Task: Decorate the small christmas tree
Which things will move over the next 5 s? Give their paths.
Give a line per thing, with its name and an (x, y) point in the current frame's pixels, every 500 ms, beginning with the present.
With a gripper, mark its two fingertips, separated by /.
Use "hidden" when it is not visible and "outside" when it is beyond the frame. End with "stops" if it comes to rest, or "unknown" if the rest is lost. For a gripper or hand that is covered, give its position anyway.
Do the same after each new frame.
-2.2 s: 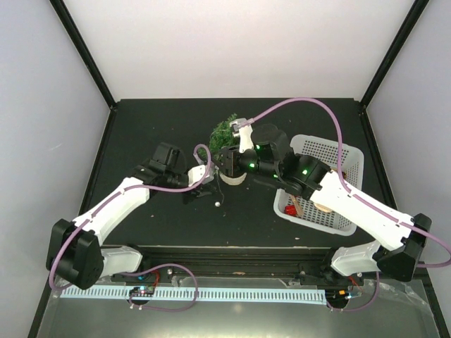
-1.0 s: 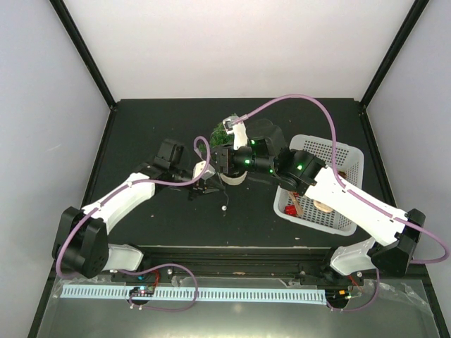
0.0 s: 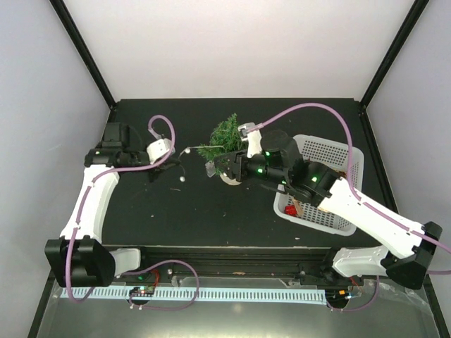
white bead string lights: (203, 156) (198, 152) (195, 146) (203, 138) (213, 137) (221, 137) (224, 137) (225, 137) (225, 137) (225, 138) (227, 143)
robot's left gripper: (179, 162)/(179, 163) (159, 145)/(159, 145) (151, 133)/(151, 133) (173, 100)/(173, 100) (208, 90)/(208, 90) (235, 86)/(235, 86) (247, 89)/(247, 89) (248, 90)/(248, 90) (232, 88)/(232, 90) (223, 89)/(224, 91) (207, 91)/(209, 94)
robot's right gripper: (215, 159)/(226, 156) (225, 155)/(236, 152) (228, 154)/(240, 151) (242, 143)/(254, 141) (257, 126)/(270, 127) (264, 114)/(274, 117) (253, 111)/(262, 112) (251, 105)/(251, 105) (252, 88)/(252, 88) (249, 95)/(249, 95) (277, 116)/(277, 116)

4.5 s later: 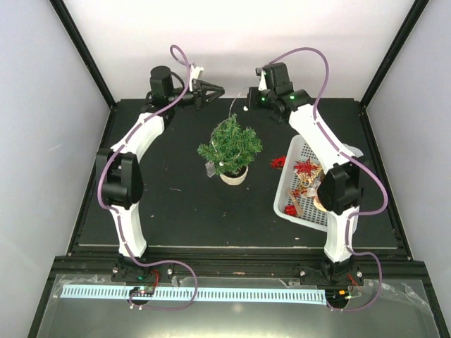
white bead string lights: (225, 138) (227, 143) (228, 148) (227, 152) (225, 154) stops
robot's left gripper: (222, 90)/(223, 91) (206, 91)/(208, 93) (197, 102)/(199, 106) (194, 112)/(197, 116) (190, 115)/(194, 120) (188, 121)/(192, 126) (188, 122)/(192, 127) (189, 130)/(192, 135) (183, 130)/(188, 137) (167, 145)/(180, 160) (164, 165)/(178, 179)
robot's right gripper: (250, 97)/(250, 97) (277, 116)/(277, 116) (276, 138)/(276, 138) (265, 154)/(265, 154) (257, 162)/(257, 162) (248, 169)/(248, 169) (236, 168)/(241, 167) (236, 167)/(247, 166) (247, 165)/(260, 164) (282, 165)/(303, 167) (303, 170)/(319, 177)

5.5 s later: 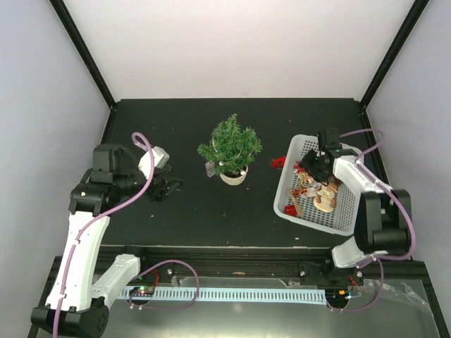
robot's right gripper: (301, 164)/(310, 173) (307, 158)/(316, 166) (310, 165)/(318, 173) (309, 165)/(315, 171) (308, 165)/(311, 168) (311, 163)/(311, 163) (308, 169)/(312, 173) (307, 171)/(310, 174) (315, 166)/(315, 166) (309, 163)/(317, 169) (303, 155)/(316, 165)

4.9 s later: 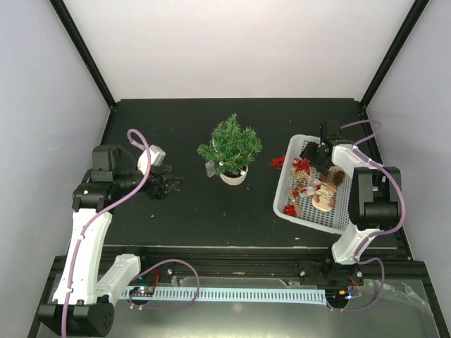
red star tree topper: (302, 165) (303, 165) (303, 166) (302, 167) (301, 170) (300, 174) stops
robot's right gripper: (303, 156)/(316, 166) (301, 153)/(315, 162) (302, 154)/(315, 163) (303, 158)/(316, 166) (300, 165)/(313, 172) (304, 172)/(308, 174) (311, 179)/(311, 179) (314, 175)/(319, 177) (297, 168)/(306, 172) (293, 174)/(301, 177) (295, 177)/(301, 179)

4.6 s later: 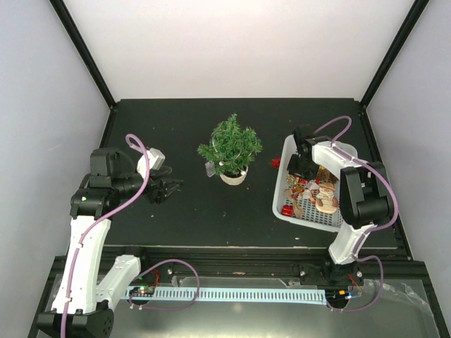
red star tree topper: (302, 177) (302, 176) (302, 169) (304, 157) stops
robot's right gripper: (293, 174)/(301, 177) (296, 177)/(300, 178) (299, 177)/(301, 178) (305, 173)/(305, 173) (300, 173)/(309, 177) (302, 160)/(317, 170) (305, 154)/(317, 164) (309, 153)/(323, 162) (311, 155)/(325, 165) (309, 153)/(323, 163) (307, 154)/(316, 160)

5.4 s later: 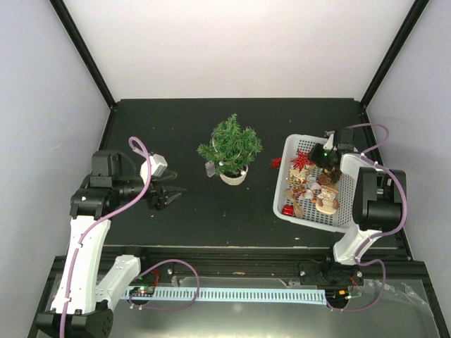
red star tree topper: (302, 160) (302, 164) (312, 153) (295, 139) (268, 119) (246, 108) (235, 103) (237, 98) (236, 99) (234, 103) (232, 107)
robot's left gripper: (176, 175)/(185, 191) (176, 176)/(185, 193) (175, 174)/(184, 191) (175, 168)/(184, 184) (174, 168)/(184, 183) (172, 166)/(184, 181) stops
robot's right gripper: (308, 155)/(309, 156) (309, 159)/(309, 159) (320, 149)/(320, 149) (303, 134)/(303, 134) (275, 112)/(275, 112) (246, 97)/(246, 97) (238, 97)/(238, 97) (242, 93)/(242, 93) (242, 92)/(242, 92) (239, 97)/(239, 97) (238, 101)/(238, 101)

